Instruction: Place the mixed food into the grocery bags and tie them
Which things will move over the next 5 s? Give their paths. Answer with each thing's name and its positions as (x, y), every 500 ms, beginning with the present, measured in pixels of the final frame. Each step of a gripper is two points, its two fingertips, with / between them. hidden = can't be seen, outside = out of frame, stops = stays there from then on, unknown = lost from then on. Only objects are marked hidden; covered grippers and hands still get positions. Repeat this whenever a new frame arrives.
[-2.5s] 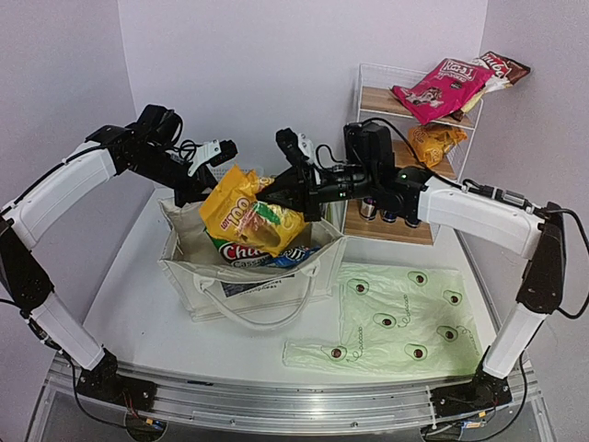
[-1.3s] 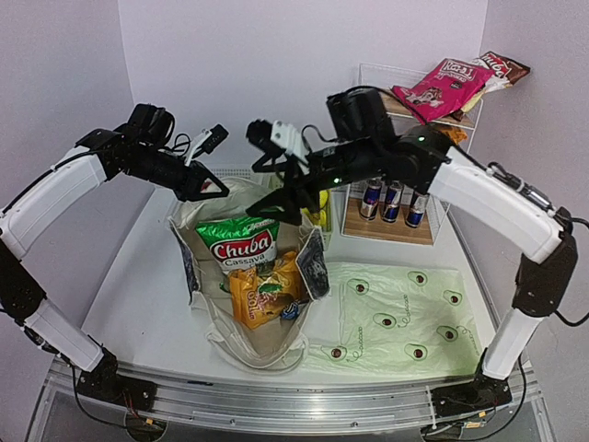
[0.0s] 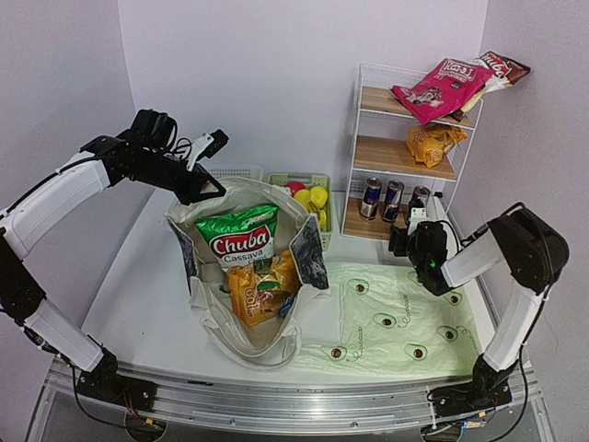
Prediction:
canvas tote bag: (249, 271) (249, 268) (250, 264) stops
Red Bull can: (417, 207) (417, 207) (416, 207) (416, 209) (415, 213) (414, 216) (414, 228) (377, 202) (277, 212) (248, 261) (246, 300)
robot's right gripper: (393, 226)/(417, 226) (403, 206)/(427, 209) (407, 202)/(430, 208) (407, 196)/(430, 201) (409, 195)/(424, 198) (408, 201)/(421, 203) (407, 220)/(421, 218) (373, 208)/(387, 198) (232, 207)/(237, 183) (221, 250)/(228, 211) (246, 237)/(267, 200)

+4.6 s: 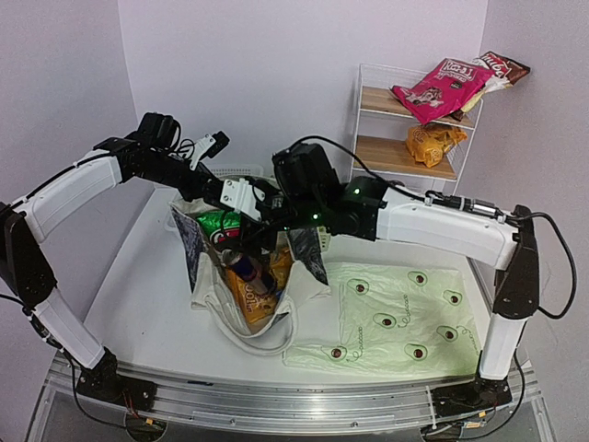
canvas tote bag: (250, 259) (250, 262) (250, 262) (226, 264) (157, 272) (133, 272) (132, 273) (132, 272) (133, 269) stops
orange Lot 100 candy bag: (259, 284) (254, 283) (253, 283) (236, 285) (182, 291) (155, 287) (149, 280) (151, 271) (155, 265) hidden hidden
green Chuba chips bag: (240, 237) (238, 239) (238, 239) (211, 243) (143, 254) (116, 258) (110, 261) (107, 261) hidden hidden (104, 248)
blue snack packet: hidden hidden hidden (257, 295) (205, 309) hidden hidden hidden hidden hidden hidden
Red Bull can: (248, 272) (246, 303) (246, 303) (230, 310) hidden hidden hidden hidden hidden hidden hidden
robot's left gripper: (222, 189)/(223, 189) (221, 188)/(222, 189) (221, 187)/(221, 188) (207, 191)/(208, 191) (115, 198)/(115, 199) (88, 201)/(105, 229) (148, 192)/(153, 227) (172, 259)/(167, 298) (172, 271)/(172, 271) (142, 238)/(142, 238) (116, 228)/(135, 229)
robot's right gripper: (219, 244)/(228, 202) (260, 232)/(287, 200) (259, 261)/(299, 245) (283, 279)/(284, 279) (208, 245)/(209, 245) (187, 237)/(188, 237) (179, 225)/(180, 225) (183, 219)/(184, 219) (176, 207)/(185, 212) (188, 203)/(208, 208) (211, 203)/(232, 208)

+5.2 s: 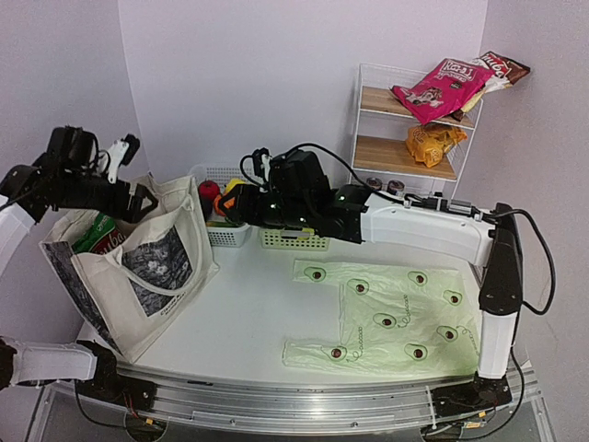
canvas tote bag: (132, 264) (132, 264) (132, 264) (121, 265) (106, 263) (104, 259) stops
green Chuba chips bag: (104, 248) (107, 246) (107, 246) (97, 251) (80, 256) (80, 250) stops
green avocado-print plastic bag: (393, 320) (393, 320) (393, 320) (393, 320) (393, 320) (393, 320) (393, 320) (393, 320) (392, 320) (363, 312) (327, 306)
robot's left gripper: (125, 193)/(156, 204) (134, 144)/(155, 169) (133, 167)/(140, 197) (122, 200)/(123, 201) (73, 205)/(74, 206) (89, 179)/(98, 190) (74, 129)/(97, 145) (214, 146)/(230, 159) (244, 205)/(264, 214) (245, 241)/(263, 247) (265, 267)/(275, 279)
robot's right gripper: (221, 204)/(242, 209) (238, 204)/(259, 208) (248, 204)/(269, 208) (254, 210)/(275, 214) (255, 206)/(277, 210) (274, 209)/(296, 211) (339, 283)/(367, 277) (343, 310)/(363, 307) (344, 316)/(357, 315) (342, 306)/(342, 306) (290, 275)/(290, 275)

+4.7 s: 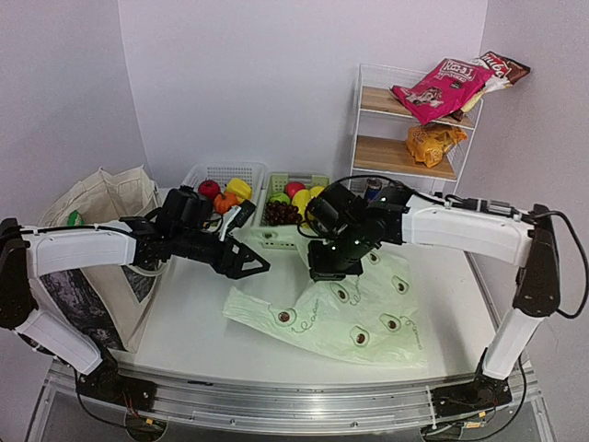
green avocado-print plastic bag: (343, 305) (316, 308) (295, 308) (286, 301) stops
robot's left gripper: (254, 258)/(268, 267) (265, 265)/(276, 274) (254, 251)/(261, 251) (259, 248)/(258, 252) (264, 253)/(268, 255) (264, 255)/(264, 257) (265, 251)/(265, 253) (254, 241)/(254, 241) (263, 243)/(264, 241) (263, 245)/(262, 243) (267, 251)/(266, 250)
robot's right gripper: (315, 278)/(315, 278) (283, 282)/(283, 282) (273, 274)/(273, 274) (267, 268)/(267, 268) (263, 268)/(263, 268) (263, 270)/(263, 270) (263, 270)/(263, 270) (268, 272)/(268, 272) (267, 274)/(267, 274) (268, 271)/(268, 271) (268, 268)/(268, 268)

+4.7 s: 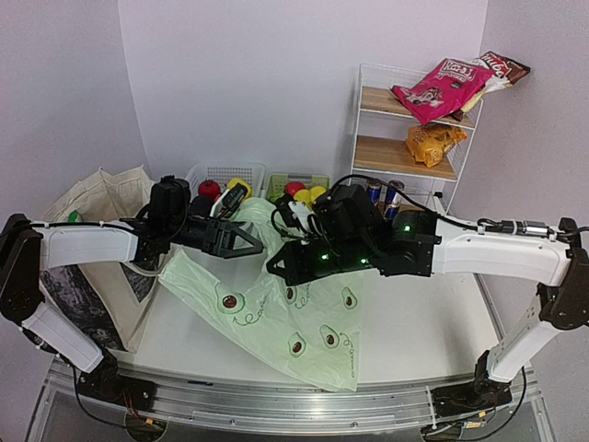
green avocado-print plastic bag: (283, 299) (283, 298) (283, 298) (286, 296) (282, 291) (282, 282) (304, 270) (304, 261) (296, 279) (286, 278) (280, 282)
robot's left gripper: (262, 249)/(260, 247) (268, 248)/(268, 246) (273, 241)/(273, 240) (273, 242)/(273, 242) (277, 243)/(277, 243) (275, 242)/(275, 242) (249, 236)/(249, 236) (235, 227)/(235, 227) (223, 228)/(224, 274) (235, 217)/(218, 267) (248, 240)/(237, 279)
robot's right gripper: (268, 268)/(268, 268) (268, 268)/(268, 268) (268, 268)/(268, 268) (276, 265)/(294, 262) (264, 248)/(289, 245) (283, 252)/(283, 252) (366, 220)/(366, 220) (372, 213)/(372, 213) (331, 230)/(331, 230) (305, 220)/(305, 220) (298, 224)/(298, 224)

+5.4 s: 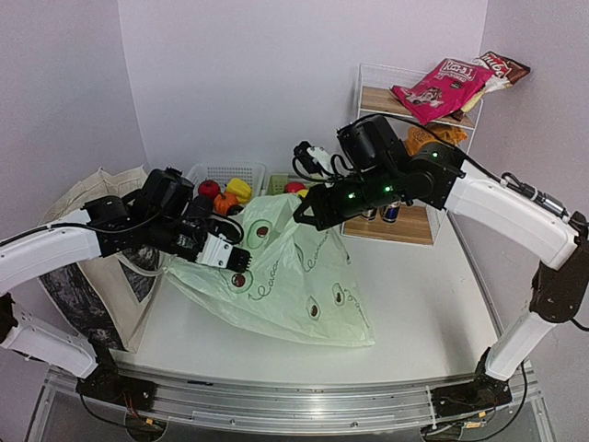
green avocado-print plastic bag: (278, 279) (269, 276) (260, 270) (250, 263) (276, 246) (266, 234) (253, 223) (243, 239) (230, 256) stops
robot's left gripper: (252, 249)/(243, 279) (252, 210)/(252, 210) (242, 202)/(242, 202) (240, 190)/(240, 190) (221, 184)/(221, 184) (202, 222)/(202, 222) (195, 166)/(195, 166) (225, 220)/(225, 220) (215, 222)/(215, 222) (217, 212)/(217, 212) (218, 208)/(218, 209)
robot's right gripper: (295, 218)/(295, 218) (290, 220)/(304, 216) (255, 241)/(292, 240) (260, 284)/(304, 282) (345, 254)/(345, 254) (334, 272)/(334, 272) (307, 241)/(307, 241) (277, 252)/(288, 258) (278, 170)/(291, 183) (300, 202)/(327, 199) (307, 219)/(322, 213)

